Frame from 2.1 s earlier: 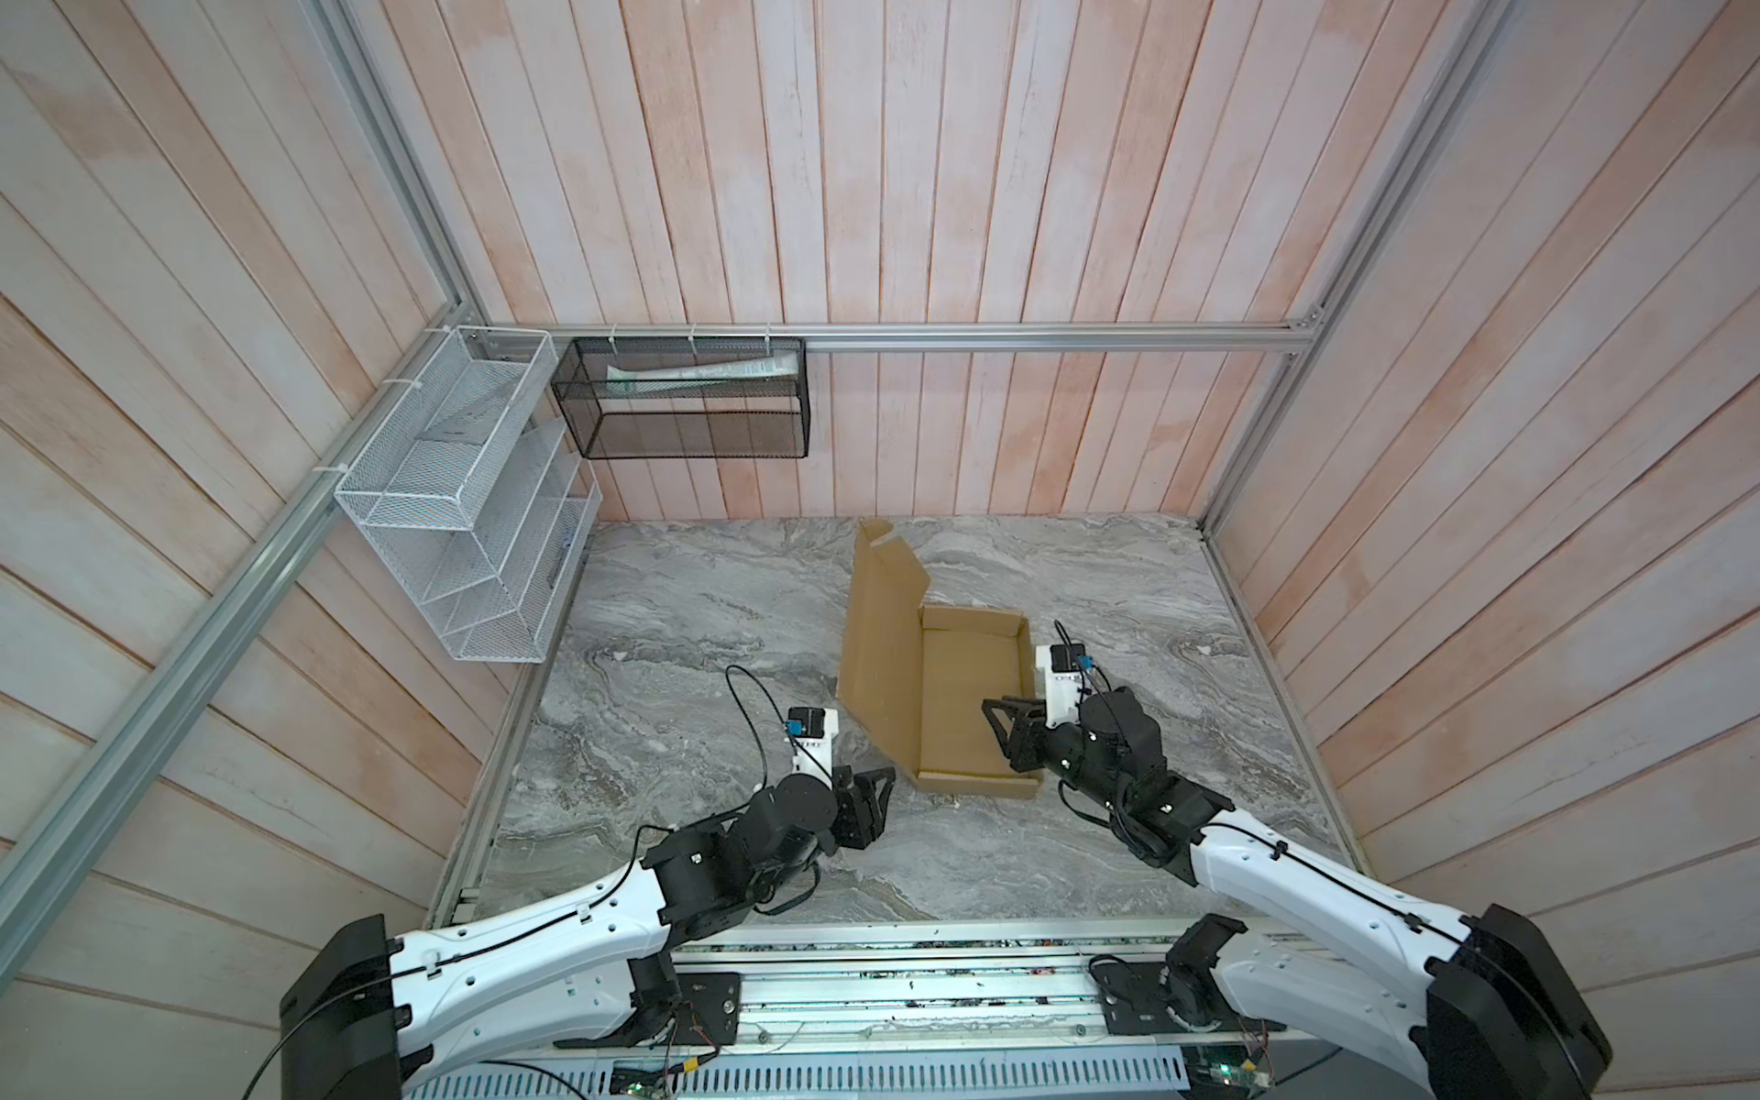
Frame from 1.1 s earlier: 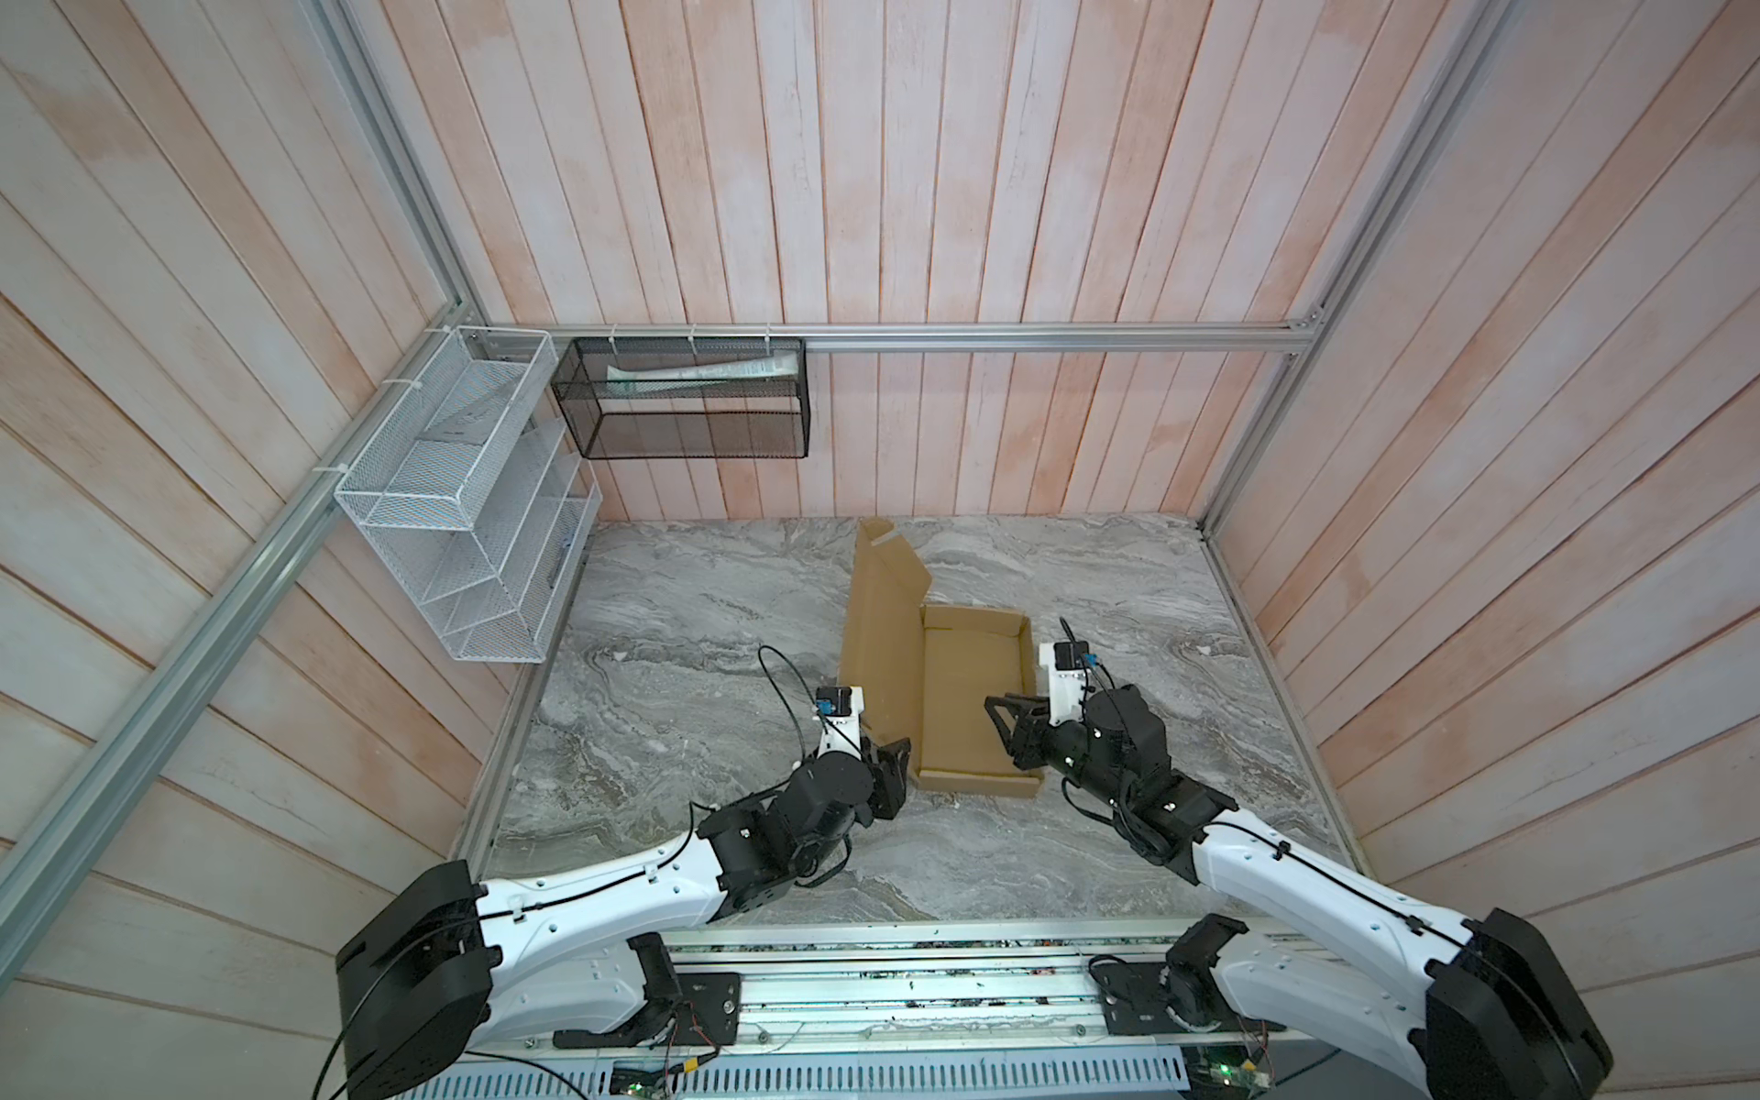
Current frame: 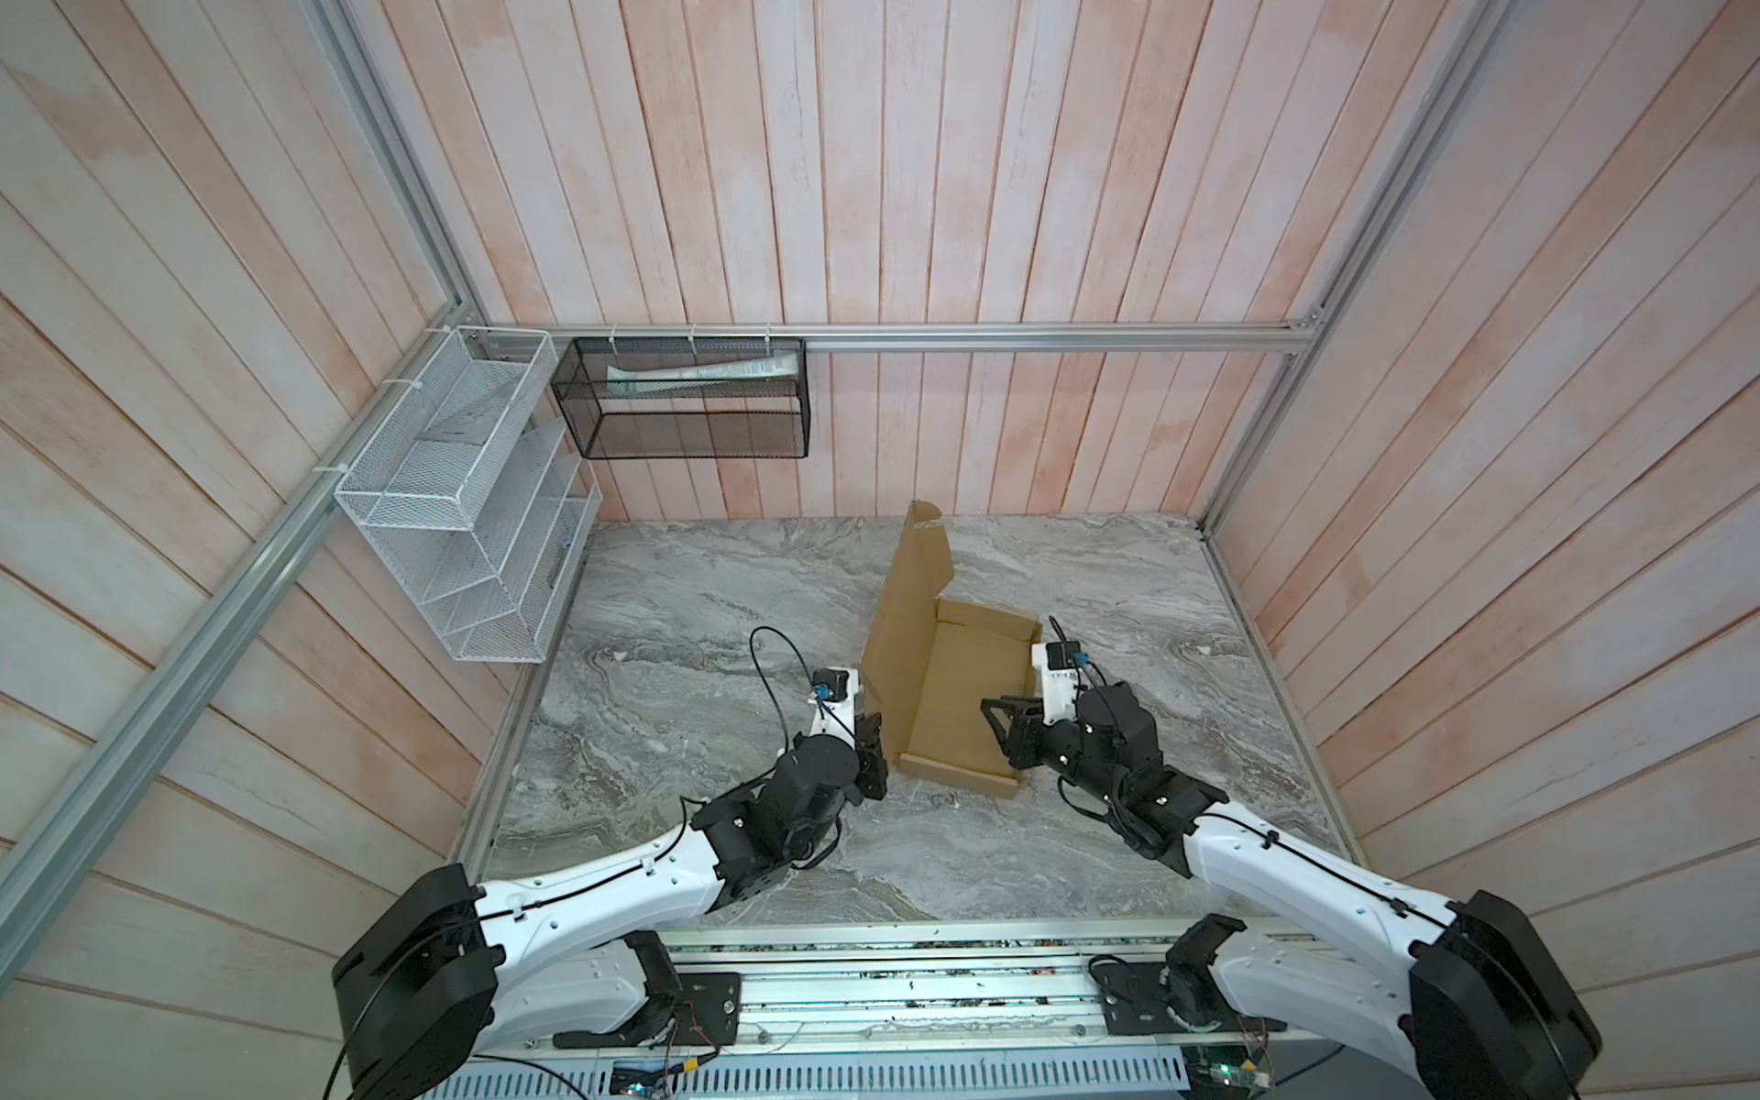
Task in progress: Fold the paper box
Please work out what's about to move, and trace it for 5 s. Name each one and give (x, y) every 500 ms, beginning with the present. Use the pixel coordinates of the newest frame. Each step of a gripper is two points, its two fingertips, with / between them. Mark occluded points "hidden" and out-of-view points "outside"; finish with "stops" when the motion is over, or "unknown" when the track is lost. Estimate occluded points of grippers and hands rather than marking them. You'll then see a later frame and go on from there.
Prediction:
robot's left gripper: (870, 715)/(878, 716) (861, 703)/(862, 703) (853, 701)/(853, 701) (852, 705)/(853, 706) (856, 709)/(857, 710) (860, 708)/(861, 709) (862, 705)/(862, 705) (862, 703)/(863, 704) (860, 700)/(861, 700) (837, 686)/(857, 695) (810, 669)/(832, 676)
robot's right gripper: (983, 703)/(1000, 700) (982, 665)/(1000, 662) (995, 626)/(1019, 622) (995, 592)/(1023, 584) (983, 565)/(1006, 553) (972, 563)/(992, 547) (968, 569)/(983, 555) (969, 573)/(977, 567) (968, 577)/(970, 575) (973, 577)/(974, 576) (973, 600)/(975, 600)

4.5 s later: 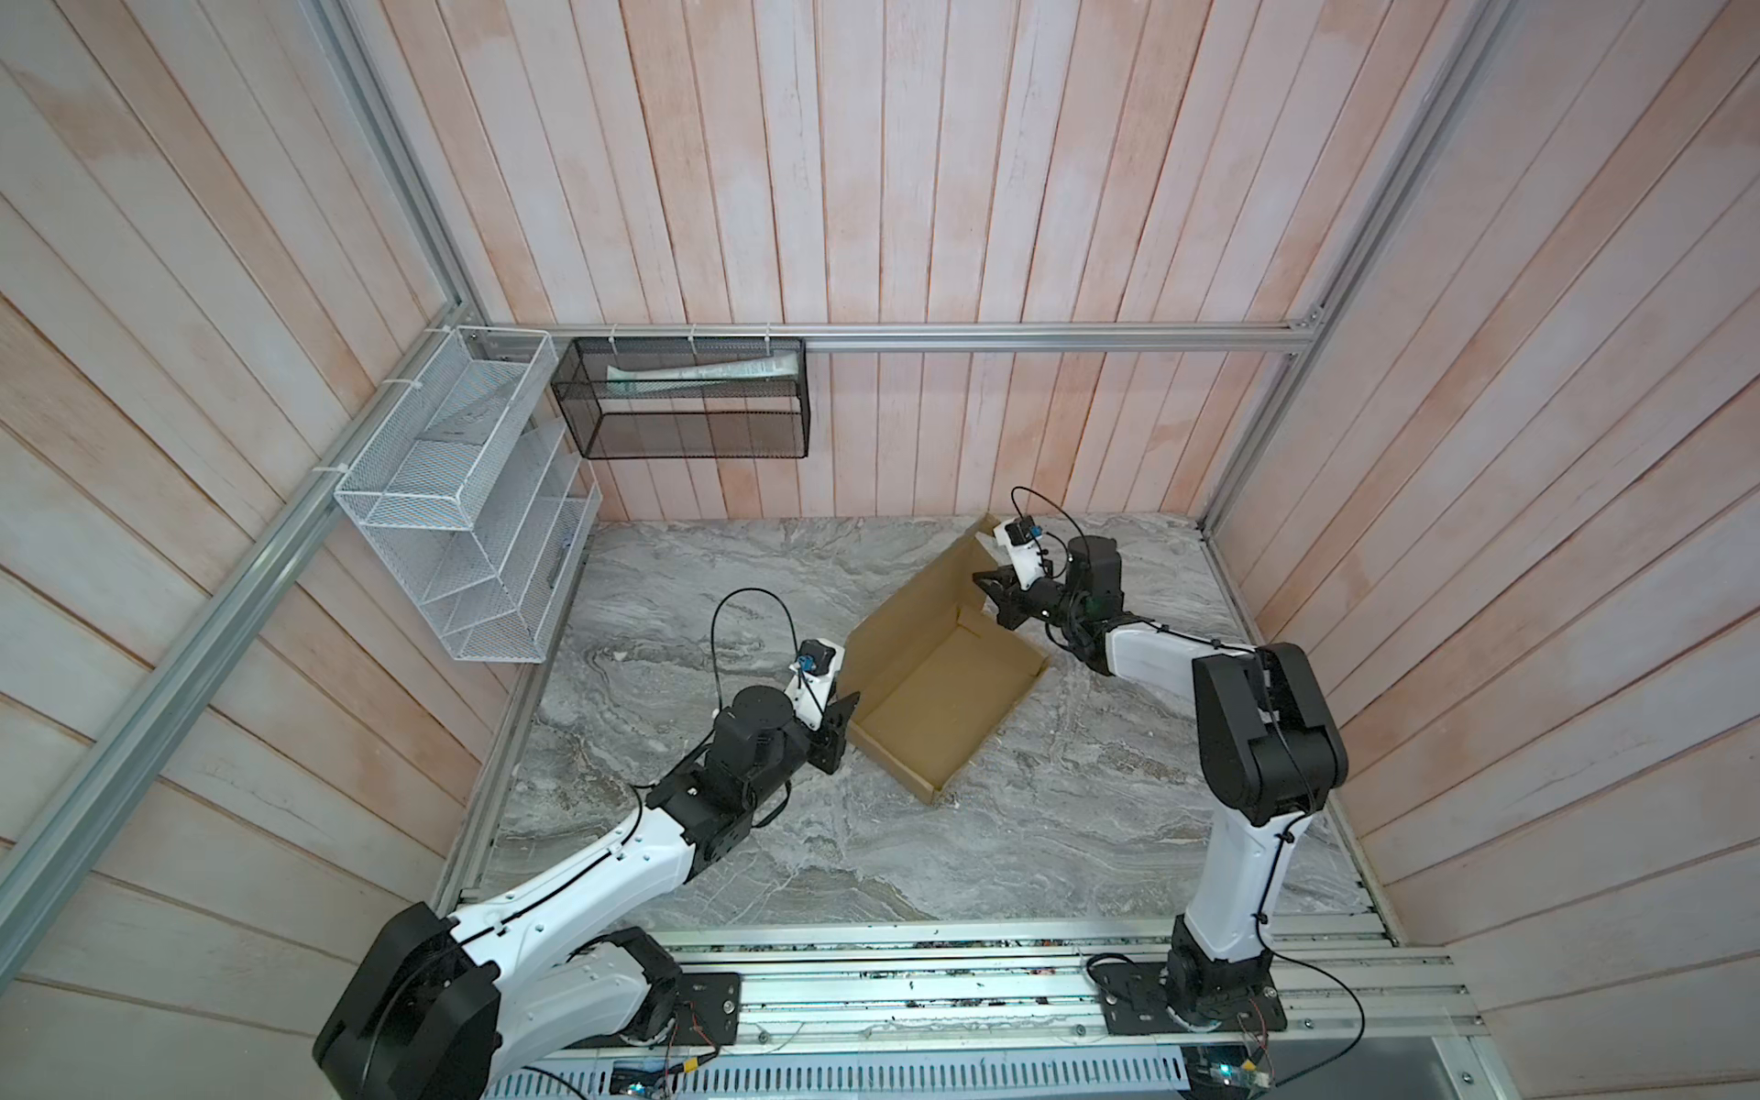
brown cardboard box: (943, 668) (928, 676) (914, 684) (901, 687) (894, 668) (888, 649) stops
robot's left gripper: (837, 686)/(857, 696) (810, 669)/(832, 676) (803, 662)/(822, 667) (780, 655)/(808, 660) (770, 660)/(798, 664) (751, 630)/(782, 633) (751, 588)/(778, 595) (766, 570)/(785, 577) (773, 577)/(784, 581) (781, 588)/(796, 593) (778, 603)/(787, 605)
robot's right gripper: (973, 577)/(974, 576) (973, 600)/(975, 600) (974, 629)/(975, 628) (986, 628)/(987, 628) (993, 627)/(994, 626) (994, 629)/(995, 629) (988, 631)/(989, 631) (983, 630)/(985, 630) stops

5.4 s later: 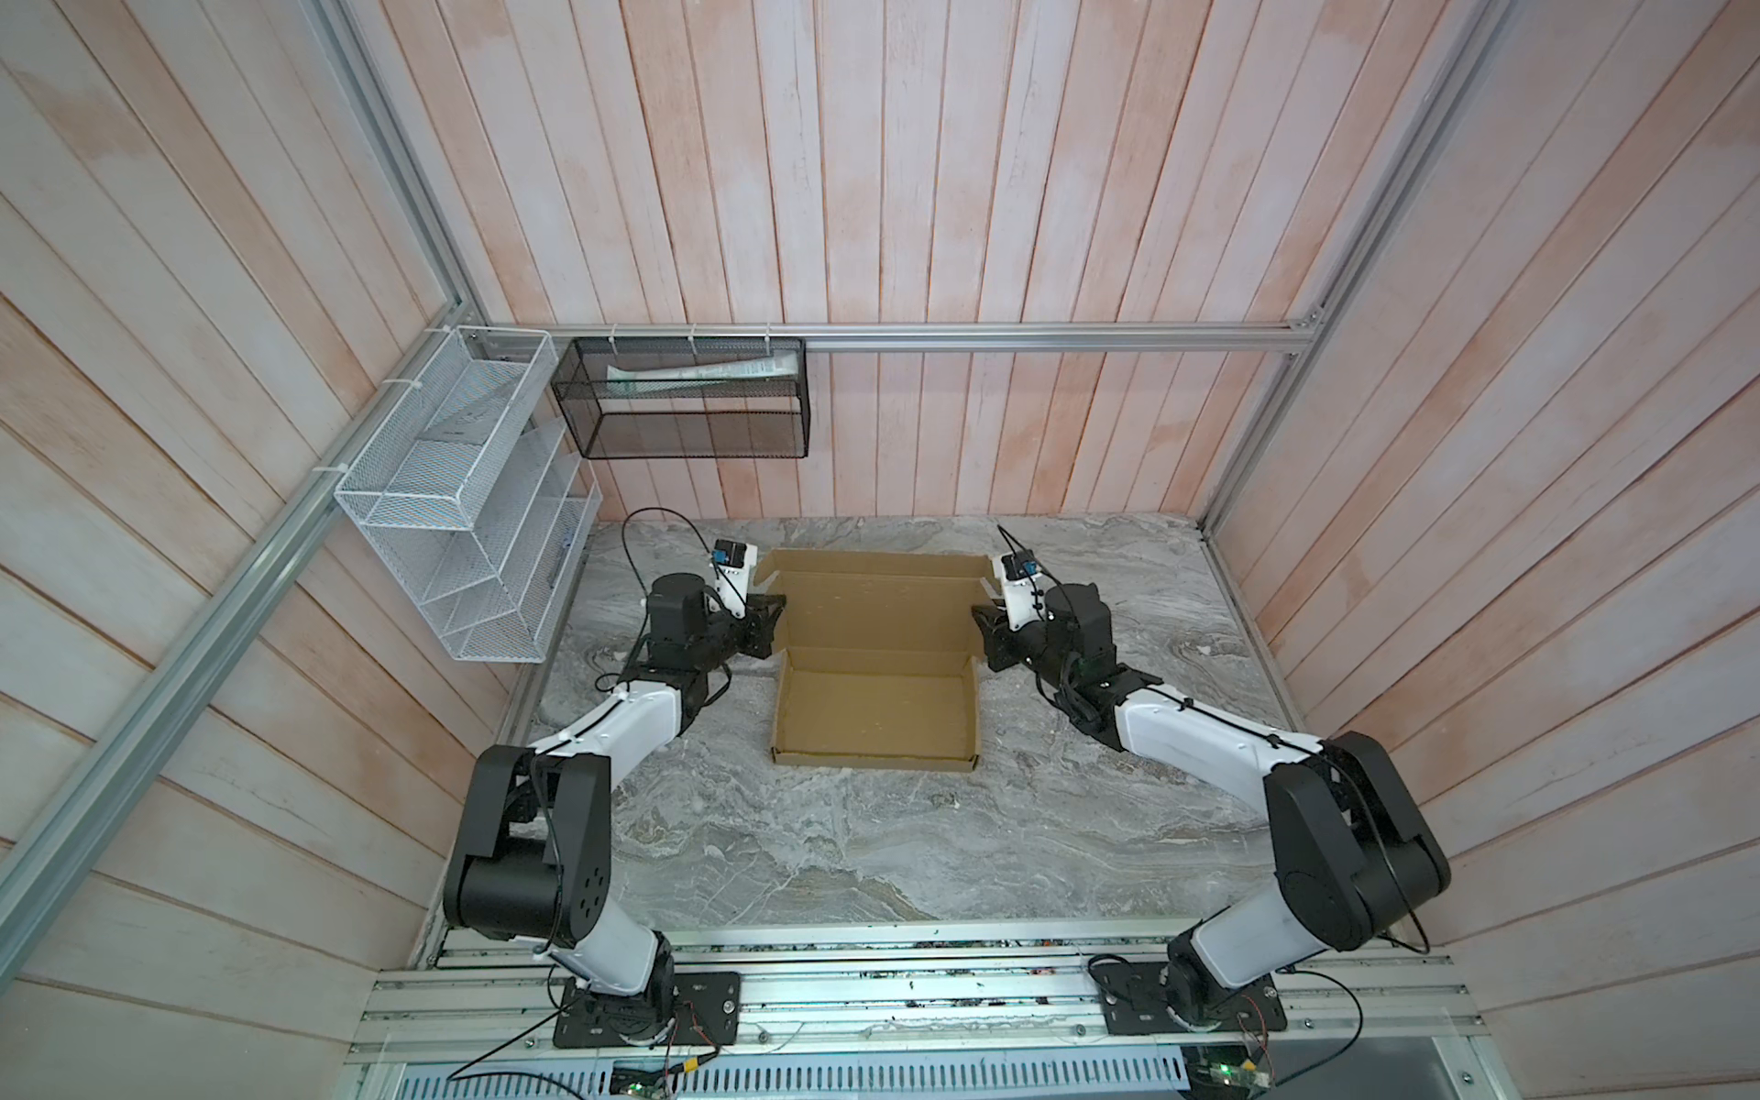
brown cardboard box: (877, 654) (877, 660) (879, 664) (878, 672) (875, 681) (874, 691) (872, 698) (870, 705) (868, 713) stops
robot's left gripper: (776, 598)/(785, 600) (781, 602)/(787, 603) (779, 613)/(785, 613) (777, 620)/(780, 620) (776, 628)/(778, 628) (775, 634)/(777, 634) (772, 640)/(774, 640) (767, 649)/(769, 649) (766, 655)/(767, 654) (763, 664)/(763, 664) (760, 685)/(761, 684)
robot's right gripper: (972, 610)/(986, 604) (972, 607)/(978, 604) (971, 607)/(977, 605) (968, 614)/(973, 613) (968, 624)/(973, 623) (967, 637)/(974, 635) (966, 643)/(972, 641) (963, 651)/(968, 650) (961, 660)/(967, 658) (958, 666)/(964, 665) (957, 688)/(961, 686)

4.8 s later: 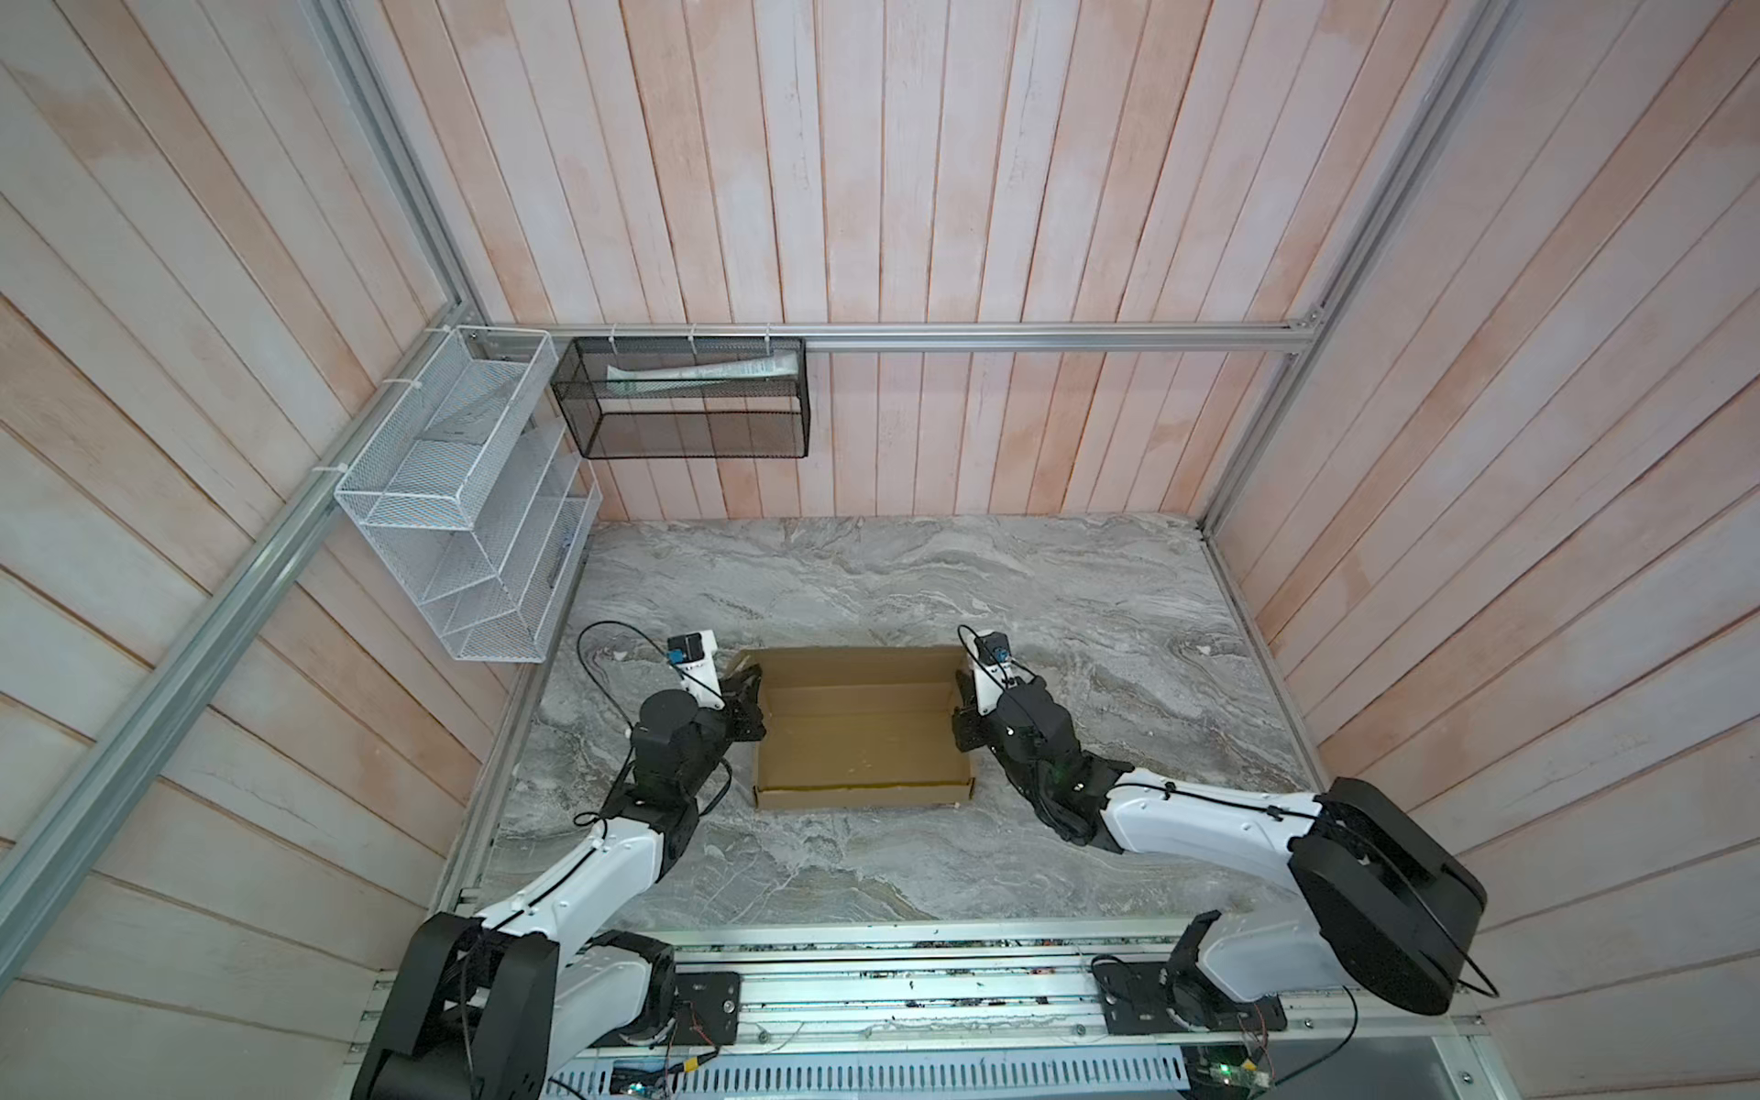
brown cardboard box: (861, 723) (861, 726) (861, 734) (861, 740) (861, 745) (861, 748) (861, 751) (861, 756) (862, 763) stops
robot's left gripper: (759, 671)/(759, 671) (761, 686)/(761, 686) (762, 693)/(763, 693) (760, 697)/(761, 697) (763, 698)/(763, 698) (764, 699)/(764, 699) (764, 701)/(764, 701) (766, 703)/(766, 703) stops
robot's right gripper: (957, 675)/(961, 673) (954, 690)/(963, 687) (949, 692)/(973, 683) (959, 694)/(994, 682) (982, 703)/(1019, 689) (974, 700)/(1012, 679) (921, 688)/(957, 653) (878, 714)/(900, 670) (855, 722)/(869, 684) (850, 728)/(858, 703) (850, 732)/(855, 715)

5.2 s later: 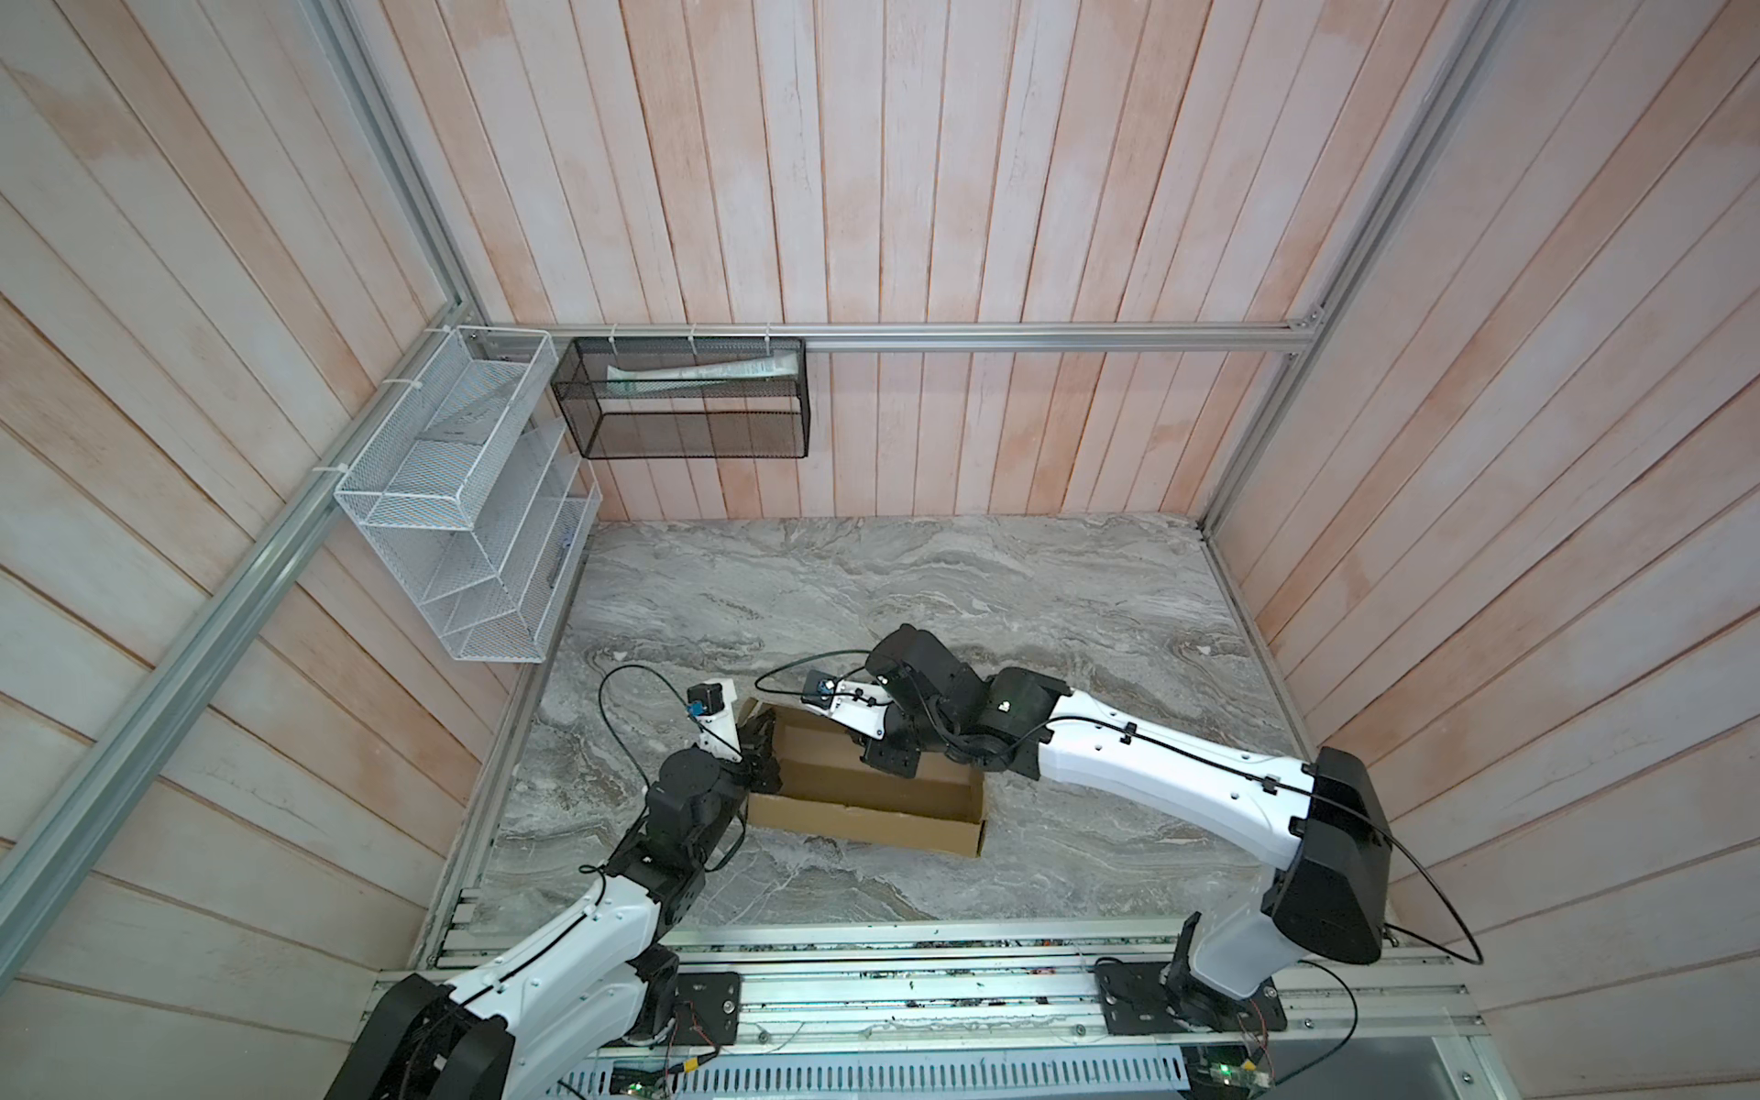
brown cardboard box: (866, 773) (863, 775) (875, 773) (875, 769) (882, 759) (893, 745) (905, 731) stops
robot's left gripper: (772, 714)/(773, 714) (763, 724)/(770, 724) (757, 737)/(772, 736) (744, 743)/(768, 739) (741, 745)/(766, 740) (737, 746)/(763, 740) (727, 718)/(758, 713) (733, 677)/(766, 674) (766, 660)/(797, 661) (781, 668)/(810, 670) (795, 692)/(821, 695)
robot's right gripper: (849, 734)/(854, 717) (845, 753)/(848, 741) (849, 771)/(851, 760) (849, 771)/(851, 761) (856, 761)/(859, 752) (876, 751)/(880, 742) (881, 771)/(892, 743) (894, 793)/(914, 755) (958, 741)/(1000, 716) (1004, 734)/(1047, 733) (1002, 736)/(1044, 739)

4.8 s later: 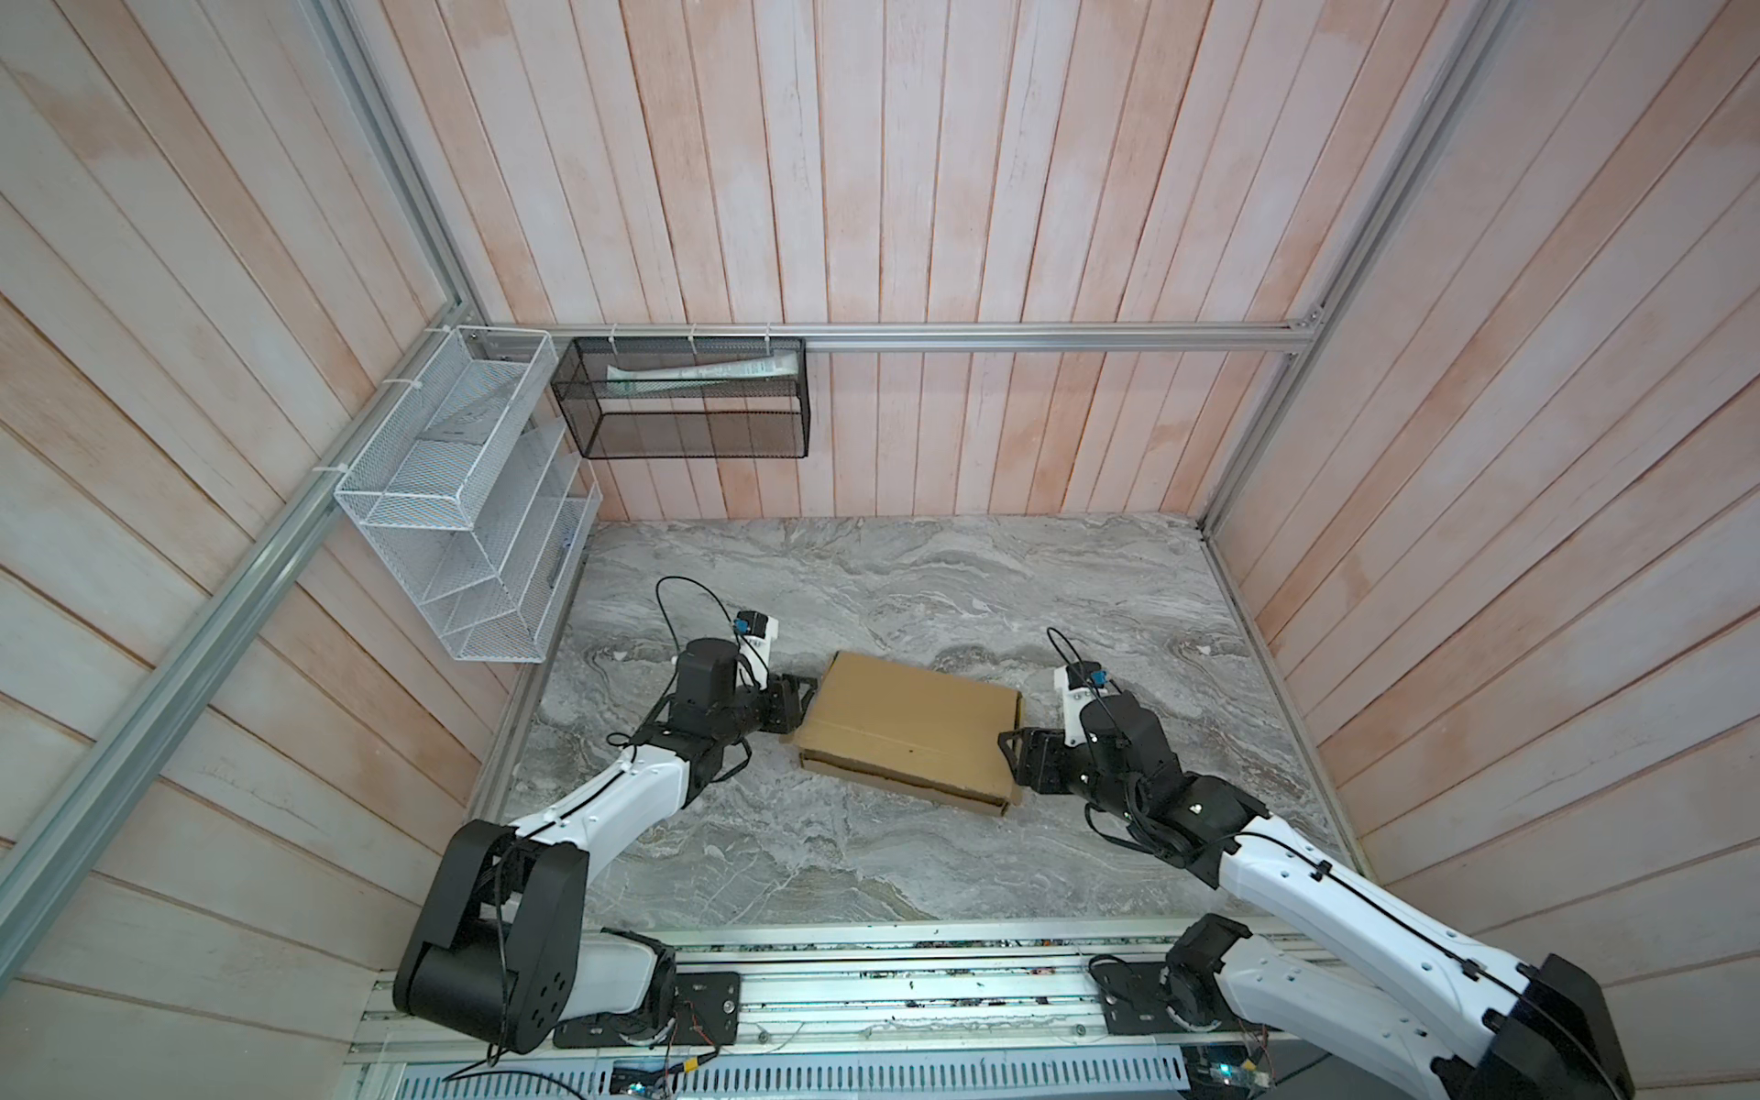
robot's left gripper: (789, 682)/(816, 684) (799, 711)/(825, 713) (803, 728)/(825, 730) (807, 734)/(828, 736) (809, 734)/(830, 736) (809, 735)/(830, 736) (793, 683)/(816, 685) (791, 703)/(813, 704) (797, 718)/(814, 719) stops

